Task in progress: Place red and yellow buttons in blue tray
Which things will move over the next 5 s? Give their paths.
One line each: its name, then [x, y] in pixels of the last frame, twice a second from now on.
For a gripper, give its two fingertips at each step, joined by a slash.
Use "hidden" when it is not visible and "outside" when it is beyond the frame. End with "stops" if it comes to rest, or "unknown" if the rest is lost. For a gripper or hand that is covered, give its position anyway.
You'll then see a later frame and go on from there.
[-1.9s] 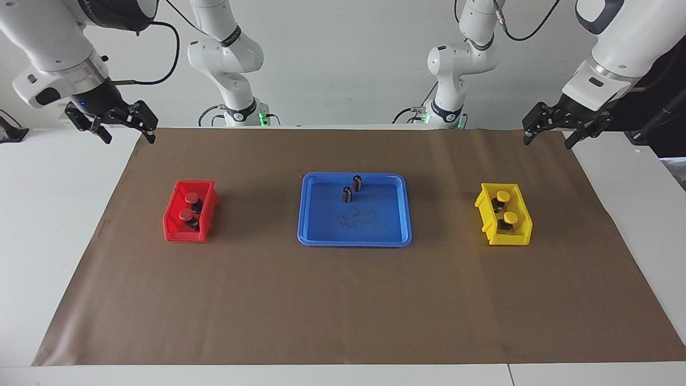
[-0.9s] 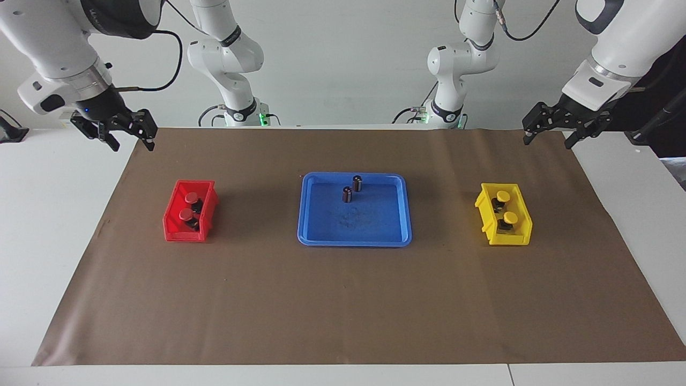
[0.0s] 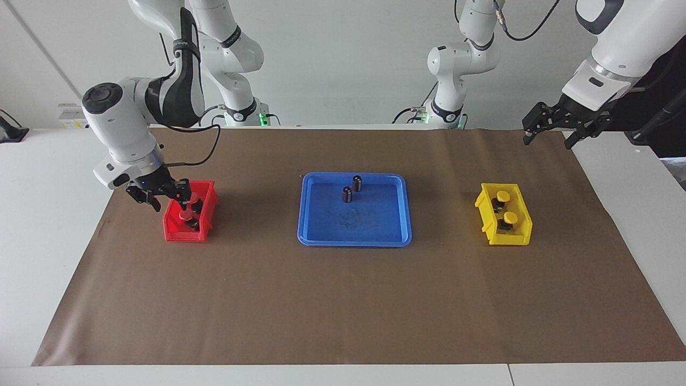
red push button: [189, 219] [189, 219] [189, 219] [189, 219] [188, 218] [205, 214] [249, 210] [288, 208] [311, 213] [335, 218] [343, 220]
robot's left gripper: [528, 142]/[567, 146] [528, 142]/[567, 145] [528, 142]/[567, 145] [531, 142]/[570, 145] [537, 143]/[575, 145] [540, 141]/[577, 142] [549, 167]/[582, 165] [512, 195]/[538, 194] [501, 210]/[523, 209] [502, 217]/[522, 216] [505, 218]/[525, 217]
robot's right gripper: [160, 211]/[184, 210] [165, 215]/[188, 215] [169, 217]/[192, 216] [173, 217]/[194, 216] [183, 220]/[197, 219] [166, 208]/[182, 206] [192, 200]/[208, 199] [291, 206]/[306, 207] [329, 218]/[343, 219] [337, 219]/[350, 220] [331, 219]/[354, 221]

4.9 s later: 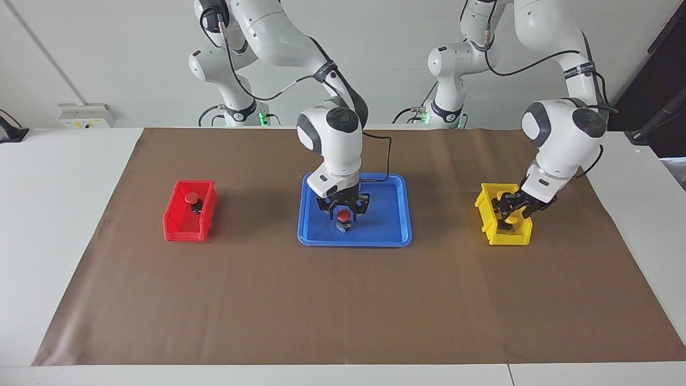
red push button: [194, 203] [194, 203] [194, 203] [194, 203] [194, 203] [194, 203] [194, 203] [193, 203] [176, 196] [263, 205] [304, 222]
yellow push button: [508, 221] [508, 221] [525, 211] [419, 198] [383, 204] [371, 210] stops
robot's left gripper: [505, 218]/[525, 217] [503, 220]/[520, 219] [524, 206]/[538, 206] [417, 196]/[430, 193] [373, 201]/[386, 199] [364, 208]/[376, 205] [362, 211]/[382, 206] [405, 210]/[436, 202] [499, 180]/[535, 177] [523, 175]/[557, 176] [505, 190]/[531, 190]
robot's right gripper: [333, 219]/[353, 221] [245, 208]/[280, 211] [170, 206]/[199, 206] [176, 199]/[200, 198] [177, 201]/[199, 200] [178, 205]/[199, 204] [178, 205]/[199, 204] [184, 204]/[199, 203] [169, 199]/[183, 197] [258, 205]/[273, 204] [298, 228]/[312, 229]

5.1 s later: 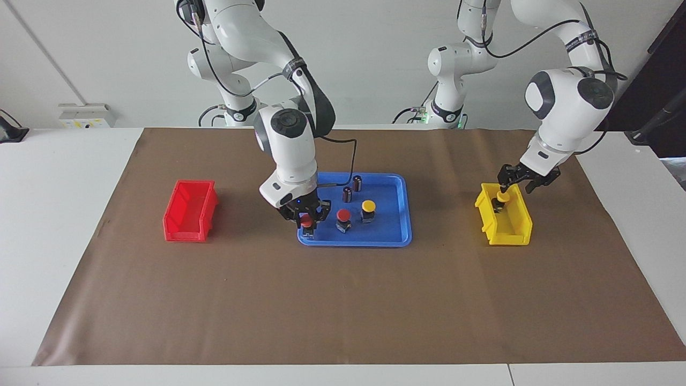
yellow push button: [501, 200] [501, 200] [501, 200] [501, 200] [512, 207] [450, 200] [406, 202] [396, 208] stops
robot's left gripper: [504, 191]/[528, 191] [496, 197]/[518, 197] [498, 198]/[517, 197] [495, 197]/[514, 197] [508, 203]/[520, 203] [453, 194]/[467, 193] [395, 198]/[408, 197] [392, 205]/[404, 204] [387, 204]/[413, 202] [415, 190]/[447, 187] [490, 166]/[525, 164]
robot's right gripper: [299, 228]/[313, 228] [306, 222]/[320, 223] [304, 222]/[318, 223] [275, 213]/[307, 218] [140, 166]/[177, 172] [120, 138]/[157, 142] stops

